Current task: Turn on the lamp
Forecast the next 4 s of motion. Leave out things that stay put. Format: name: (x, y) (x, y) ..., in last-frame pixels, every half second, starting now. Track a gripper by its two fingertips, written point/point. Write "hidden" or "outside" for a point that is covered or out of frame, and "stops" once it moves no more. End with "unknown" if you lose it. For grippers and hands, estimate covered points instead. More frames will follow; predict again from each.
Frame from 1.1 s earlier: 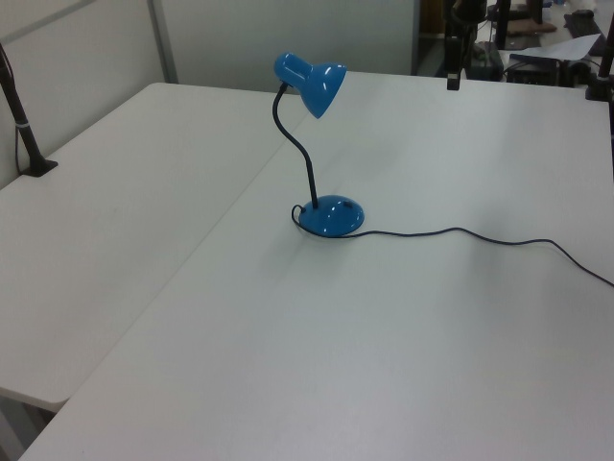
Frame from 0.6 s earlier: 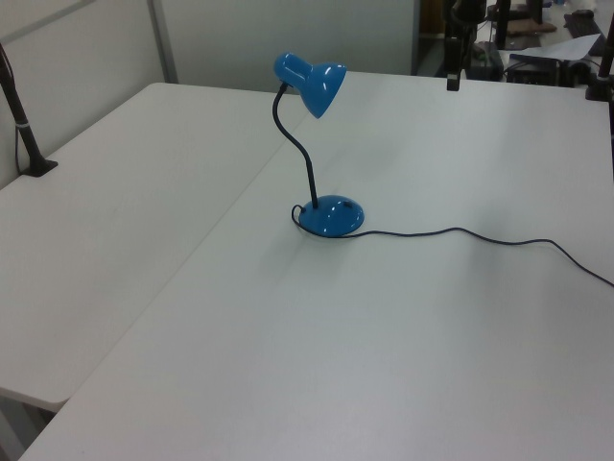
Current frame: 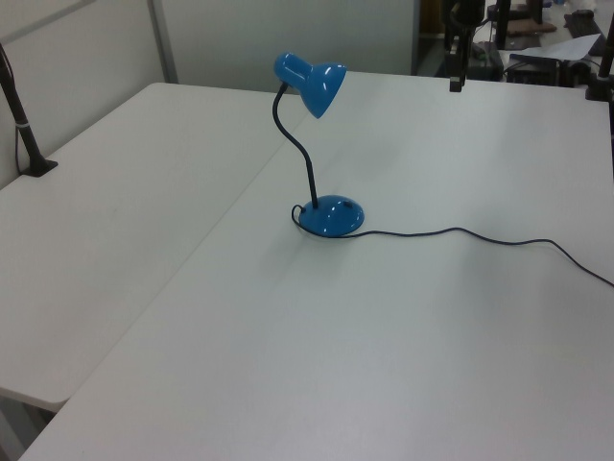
gripper: (459, 85)/(455, 92) (427, 113)/(427, 113) (387, 160)/(387, 160) (363, 179)/(363, 179) (348, 196)/(347, 196) (347, 202)/(347, 202) (343, 199)/(343, 199) (342, 200)/(342, 200) (359, 187)/(359, 187)

